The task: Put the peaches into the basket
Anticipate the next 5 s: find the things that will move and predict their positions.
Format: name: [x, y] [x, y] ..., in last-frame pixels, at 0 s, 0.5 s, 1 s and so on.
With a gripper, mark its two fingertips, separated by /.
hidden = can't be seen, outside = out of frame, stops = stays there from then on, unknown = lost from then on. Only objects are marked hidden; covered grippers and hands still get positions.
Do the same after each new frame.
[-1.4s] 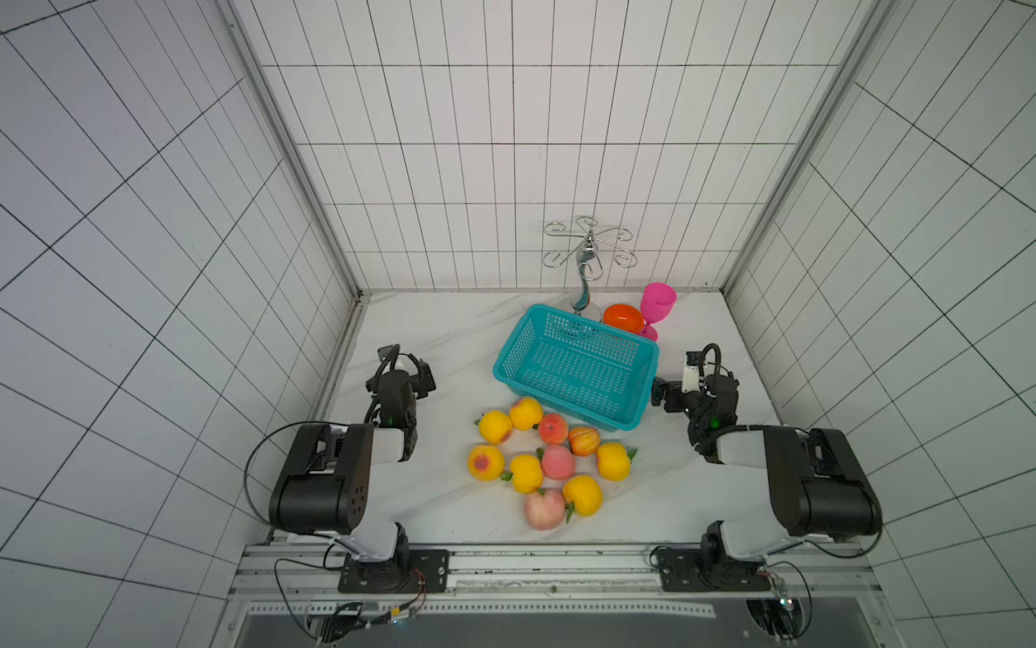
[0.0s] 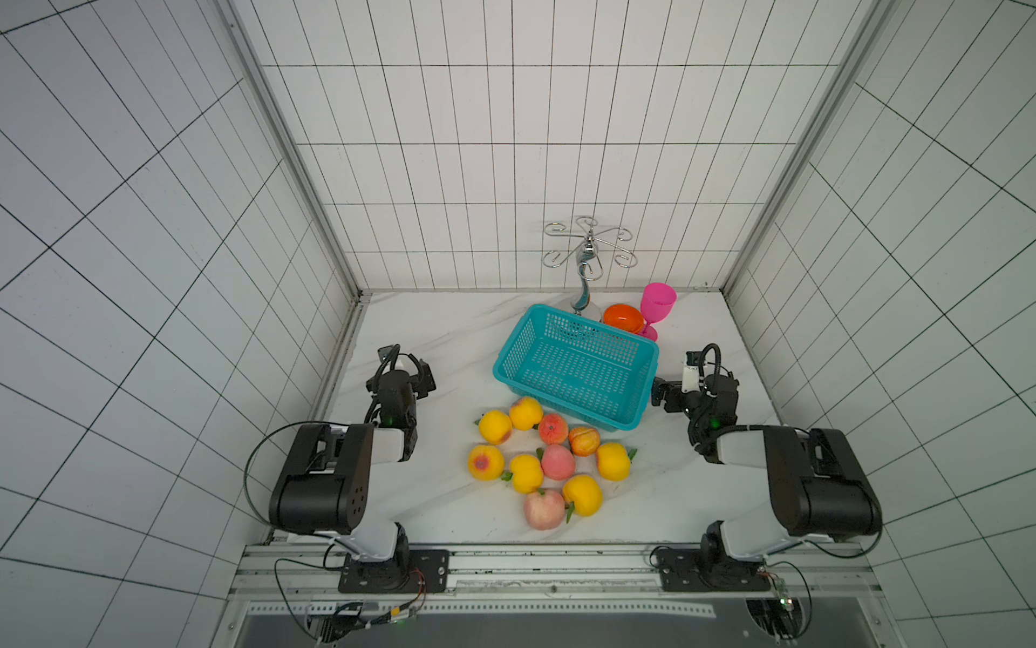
left gripper: [422, 361]/[385, 360] [431, 352]/[394, 351] [440, 343]/[403, 342] [453, 345]/[418, 343] [473, 364]/[444, 356] [497, 413]/[472, 400] [499, 422]/[474, 408] [500, 436]/[480, 420] [497, 433]/[476, 418] [493, 429]/[470, 414] [491, 427]/[469, 412]
right gripper: [652, 402]/[657, 381] [660, 399]/[662, 376] [667, 396]/[667, 372] [667, 402]/[663, 378] [654, 423]/[646, 399] [642, 452]/[631, 430] [626, 472]/[613, 451] [607, 476]/[601, 452] stops

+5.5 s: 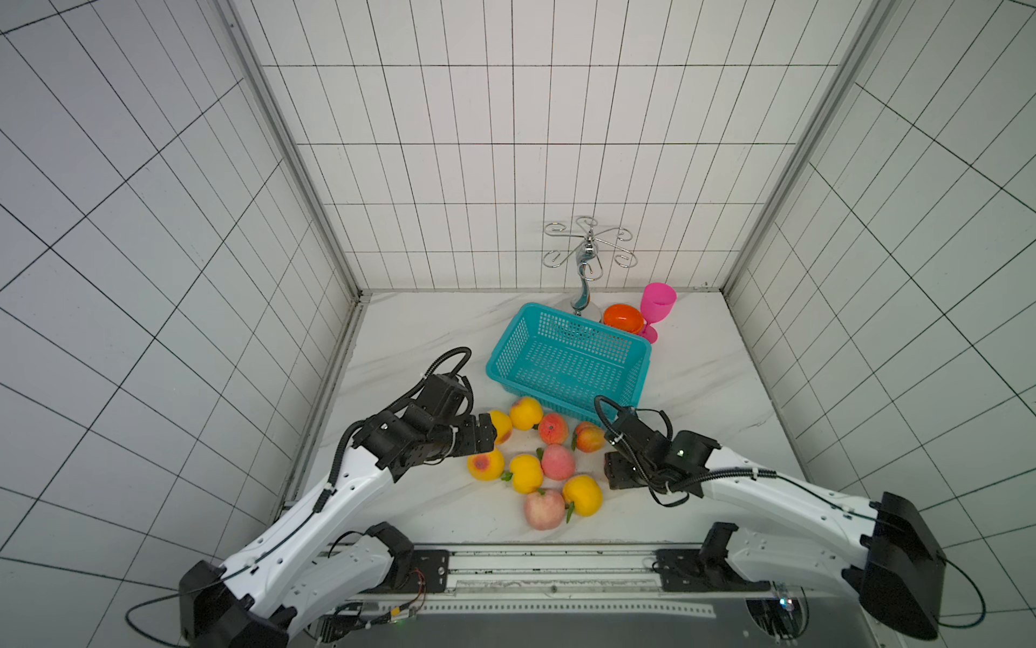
yellow peach with leaf: hidden [614, 455] [596, 403] [578, 371] [559, 345] [549, 348] [544, 351] stops
left gripper: [490, 426]/[468, 411] [489, 423]/[466, 408] [481, 402]/[455, 394] [479, 374]/[452, 366] [469, 360]/[442, 355] [473, 358]/[444, 353] [473, 358]/[444, 353] [473, 360]/[444, 355] [472, 368]/[443, 362] [468, 384]/[439, 379] [468, 400]/[441, 395]
right gripper: [612, 486]/[610, 455] [607, 478]/[602, 446] [591, 429]/[584, 395] [571, 379]/[568, 352] [552, 352]/[550, 327] [542, 353]/[542, 329] [538, 355]/[538, 332] [535, 357]/[534, 333] [531, 351]/[530, 326] [530, 367]/[525, 339] [561, 401]/[552, 373]

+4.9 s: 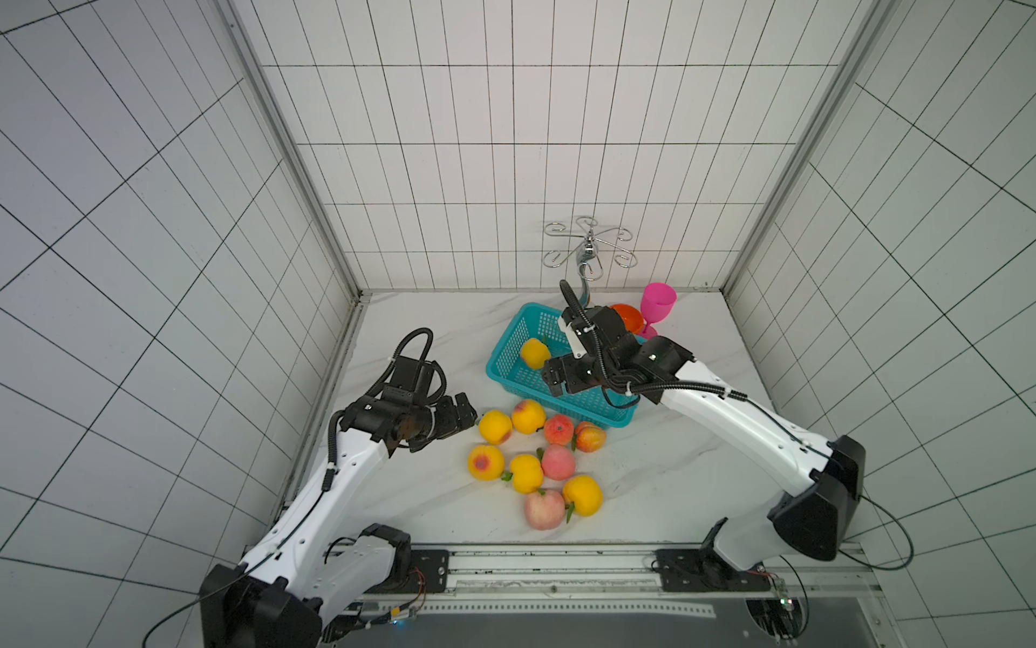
yellow peach with red spot: [486, 462] [486, 462] [486, 462] [486, 462] [486, 462] [486, 462] [483, 463] [489, 437] [500, 403] [523, 375] [541, 353]
left gripper: [465, 395]/[437, 390] [481, 421]/[455, 411] [497, 458]/[466, 449] [500, 463]/[457, 473] [501, 458]/[452, 478] [503, 458]/[457, 479] [501, 461]/[458, 480] [509, 436]/[466, 453] [523, 402]/[479, 418] [544, 377]/[503, 385] [560, 355]/[522, 357]
right gripper: [554, 394]/[546, 364] [592, 431]/[578, 405] [612, 455]/[588, 429] [615, 463]/[589, 437] [614, 460]/[587, 437] [616, 456]/[587, 434] [618, 454]/[590, 433] [622, 451]/[593, 428] [625, 446]/[596, 423] [624, 432]/[597, 410] [623, 420]/[597, 399]

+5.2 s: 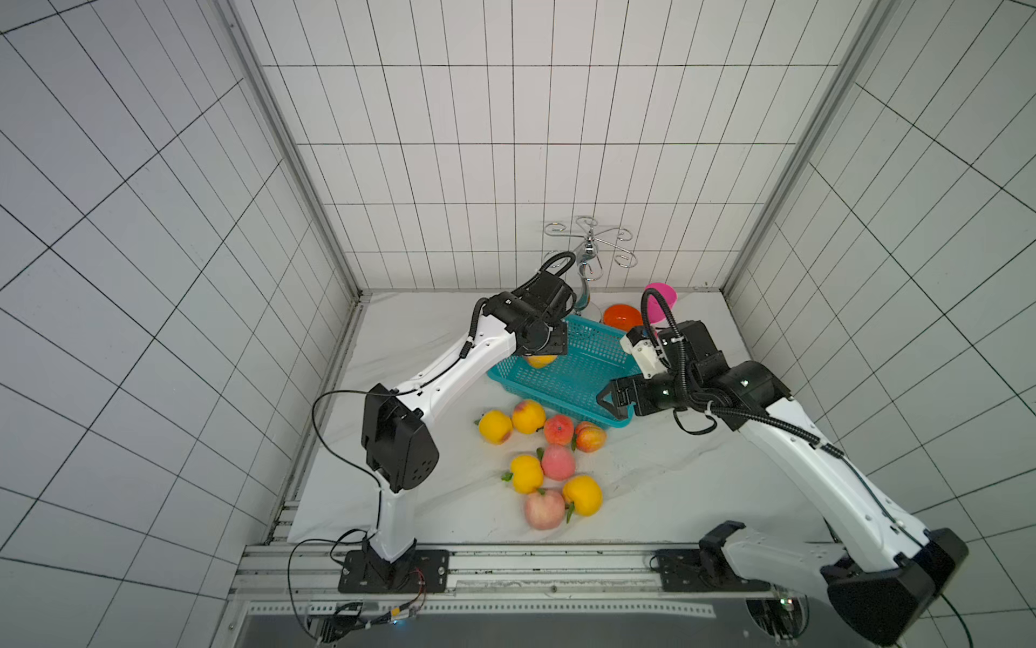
yellow peach with red spot: [541, 353] [538, 362] [534, 370] [530, 374] [528, 375] [528, 376] [528, 376] [528, 376] hidden hidden [528, 376]
left gripper: [560, 352]/[523, 355] [558, 360]/[519, 362] [552, 368]/[516, 369] [549, 374]/[513, 372] [549, 376]/[510, 373] [550, 377]/[508, 373] [551, 378]/[506, 374] [553, 381]/[505, 377] [555, 386]/[506, 382] [546, 406]/[497, 404] [532, 426]/[486, 423]
right gripper: [623, 418]/[597, 397] [626, 412]/[602, 392] [630, 408]/[606, 388] [631, 407]/[607, 387] [631, 406]/[608, 386] [632, 404]/[609, 385] [633, 403]/[609, 383] [634, 404]/[610, 384] [637, 408]/[614, 386] [628, 437]/[603, 411] [623, 453]/[601, 425]

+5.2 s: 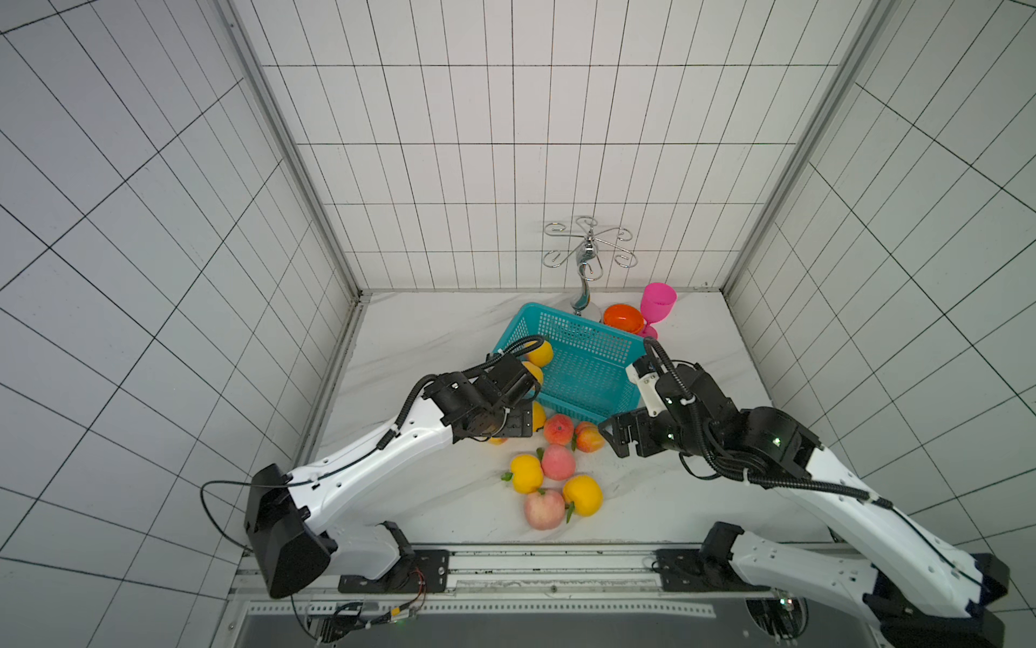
yellow peach with leaf: [581, 494] [581, 494] [581, 494] [582, 495] [585, 496] [585, 495] [586, 494] [593, 491] [605, 487] [603, 450] [598, 405]
left gripper: [528, 433]/[482, 429] [510, 452]/[481, 438] [504, 467]/[487, 445] [509, 470]/[492, 446] [512, 470]/[494, 445] [512, 468]/[494, 444] [513, 467]/[495, 443] [513, 465]/[495, 441] [513, 462]/[494, 438] [510, 447]/[490, 425] [507, 429]/[486, 410]
right gripper: [622, 457]/[601, 428] [605, 482]/[588, 451] [589, 506]/[578, 474] [581, 514]/[574, 481] [573, 514]/[568, 481] [575, 515]/[570, 482] [576, 516]/[571, 483] [585, 515]/[580, 481] [599, 512]/[593, 477] [599, 474]/[593, 439] [596, 426]/[589, 393]

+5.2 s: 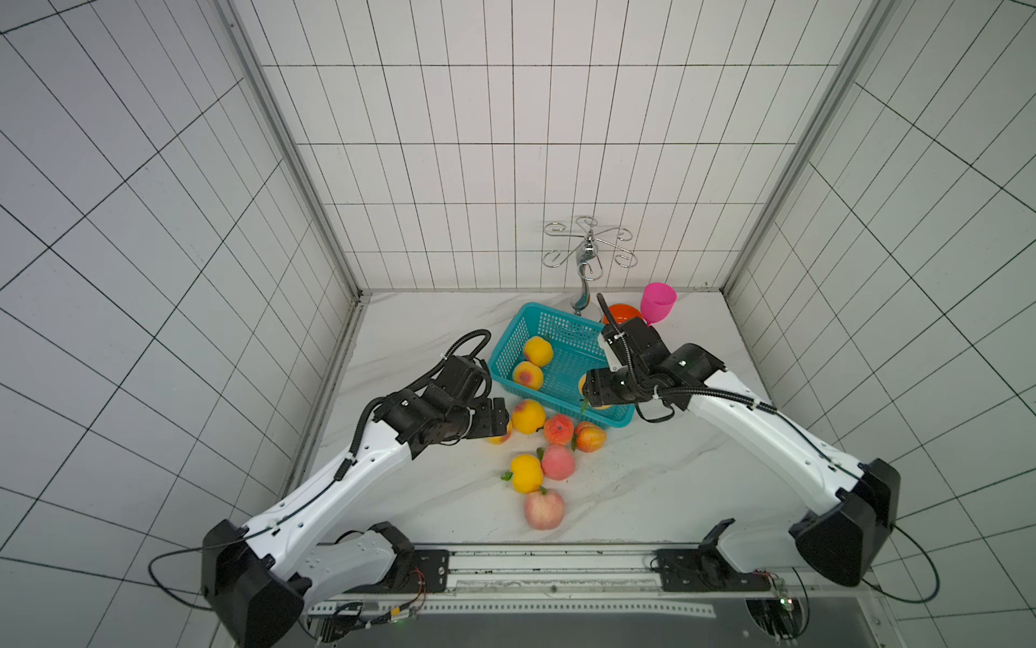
yellow peach with leaf: [596, 387] [580, 360] [574, 351] [573, 355] stops
left gripper: [505, 421]/[484, 403] [509, 401]/[488, 384] [507, 394]/[486, 378] [507, 392]/[486, 376] [507, 392]/[486, 376] [505, 390]/[484, 374] [500, 405]/[478, 390] [497, 416]/[473, 404] [498, 421]/[467, 416] [504, 420]/[460, 428] [508, 420]/[455, 437]
right gripper: [594, 407]/[588, 374] [576, 368]/[574, 339] [568, 357]/[568, 331] [567, 360]/[567, 334] [563, 360]/[563, 335] [562, 360]/[560, 334] [562, 358]/[559, 330] [572, 382]/[564, 355] [586, 413]/[571, 387] [593, 428]/[575, 404] [599, 441]/[578, 418]

